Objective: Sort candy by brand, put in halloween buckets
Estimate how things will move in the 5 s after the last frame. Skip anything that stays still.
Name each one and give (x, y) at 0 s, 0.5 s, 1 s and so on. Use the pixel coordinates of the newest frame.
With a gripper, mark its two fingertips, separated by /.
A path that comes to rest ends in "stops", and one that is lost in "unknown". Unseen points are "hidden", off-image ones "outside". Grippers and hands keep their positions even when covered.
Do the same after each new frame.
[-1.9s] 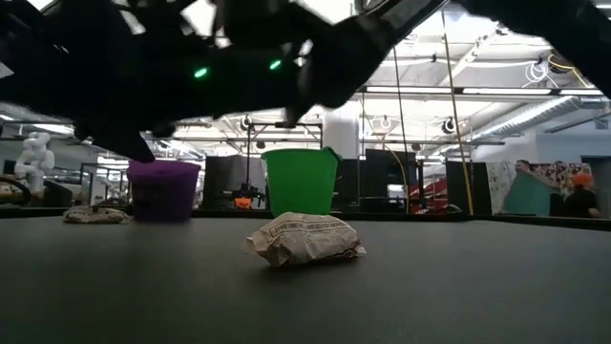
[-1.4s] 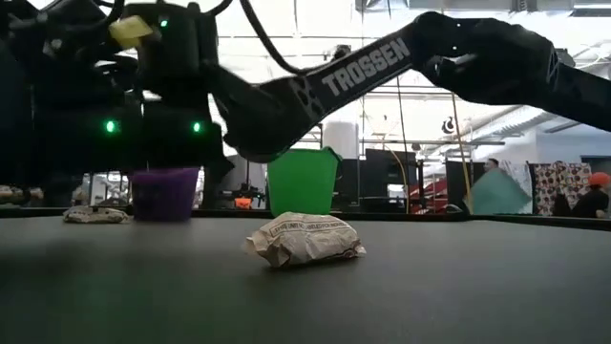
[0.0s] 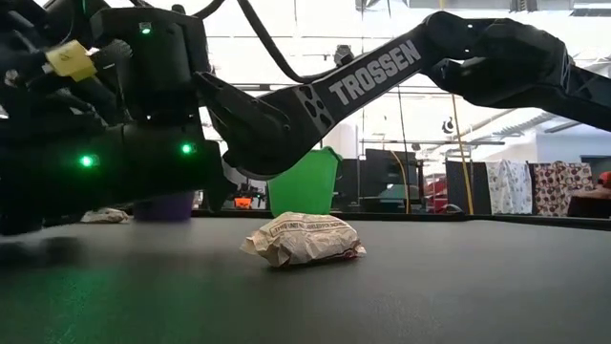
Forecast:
left gripper: (134, 164)/(137, 161) (110, 169)/(120, 164) (86, 174)/(103, 166) (77, 167)/(95, 159) (81, 171)/(99, 162) (86, 181)/(105, 174) (91, 192)/(111, 187) (95, 203)/(116, 200) (101, 195)/(121, 191) (106, 188)/(125, 183) (112, 183)/(131, 178)

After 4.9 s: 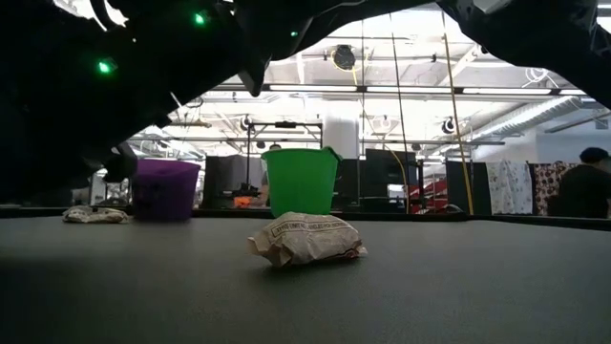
tan wrapped candy: hidden hidden (46, 65) (151, 38) hidden hidden hidden hidden hidden hidden hidden
left gripper: (110, 182)/(129, 176) (120, 187)/(139, 186) (63, 65)/(81, 71) (156, 38)/(160, 34) (169, 52)/(173, 47) (174, 59)/(178, 54) (176, 63)/(180, 57) (173, 61)/(180, 55) (159, 71)/(165, 62) (138, 92)/(142, 78) (134, 102)/(137, 89)
right gripper: outside outside (138, 107)/(180, 148) (200, 115)/(216, 120) (152, 82)/(169, 89) (122, 64)/(141, 72) (103, 55)/(124, 65) (150, 78)/(164, 85) (215, 108)/(223, 110) (284, 141)/(289, 140) (304, 147)/(310, 145)

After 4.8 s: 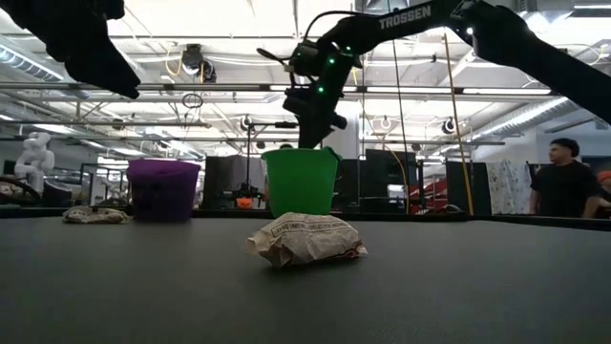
tan wrapped candy with printed label: (305, 240) (305, 240) (305, 240) (305, 240) (305, 240) (305, 240) (305, 240) (309, 240) (313, 239) (316, 239) (320, 234)
left gripper: (136, 97)/(139, 83) (131, 108)/(134, 97) (128, 117)/(126, 106) (116, 162)/(121, 158) (111, 172)/(121, 168) (102, 197)/(115, 183) (102, 198)/(116, 186) (104, 198)/(116, 186) stops
right gripper: (302, 156)/(307, 154) (309, 134)/(313, 131) (335, 88)/(339, 84) outside (254, 52)/(243, 44) (262, 142)/(291, 133) (302, 226)/(280, 211) (301, 226)/(294, 220) (318, 229)/(305, 221) (336, 232)/(315, 223) (343, 231)/(323, 222)

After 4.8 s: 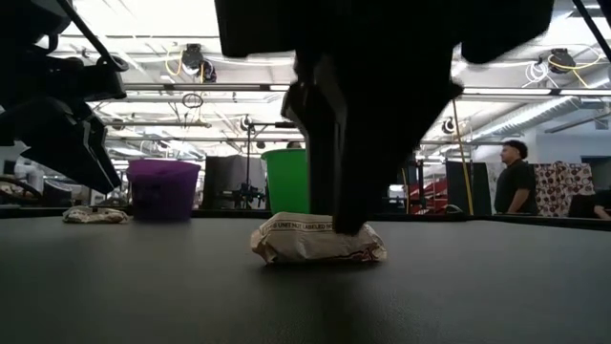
tan wrapped candy with printed label: (318, 239) (323, 227) (324, 196) (304, 137) (297, 138) hidden hidden hidden hidden hidden hidden
tan patterned wrapped candy: (95, 215) (95, 215) (95, 215) (95, 215) (95, 215) (95, 215) (95, 215) (97, 213) (100, 212) (103, 210) (154, 175)
left gripper: (107, 194)/(120, 184) (107, 195)/(120, 185) (102, 196)/(117, 186) (81, 198)/(102, 191) (70, 199)/(94, 193) (92, 185)/(106, 178) (104, 189)/(111, 184) (108, 198)/(114, 194) (112, 206)/(118, 202) (116, 214)/(121, 210) (164, 179)/(169, 175)
right gripper: (347, 233)/(322, 224) (338, 228)/(325, 219) (326, 201)/(323, 193) (304, 138)/(305, 134) (296, 133)/(300, 129) (282, 130)/(292, 129) (239, 105)/(239, 95) (247, 116)/(242, 106) (267, 137)/(262, 129) (288, 157)/(282, 152) (294, 156)/(287, 151)

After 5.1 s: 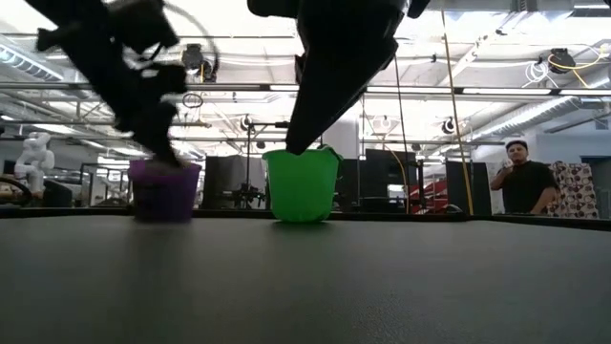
tan patterned wrapped candy: (166, 166) (247, 95) hidden hidden hidden hidden hidden hidden hidden hidden hidden
left gripper: (176, 169)/(180, 165) (255, 97)/(260, 94) (308, 134)/(313, 130) (309, 141)/(320, 137) (291, 126)/(296, 122) (256, 66)/(264, 57) (205, 62)/(203, 45) (194, 83)/(189, 67) (182, 104)/(175, 89) (177, 108)/(173, 95) (171, 98)/(167, 84)
right gripper: (295, 155)/(287, 150) (280, 152)/(274, 146) (294, 161)/(287, 157) (303, 161)/(296, 156) (301, 158)/(294, 153) (338, 107)/(330, 101) (355, 52)/(350, 47) (386, 87)/(384, 83) (416, 122)/(418, 118) (430, 149)/(433, 146) (442, 151)/(445, 148)

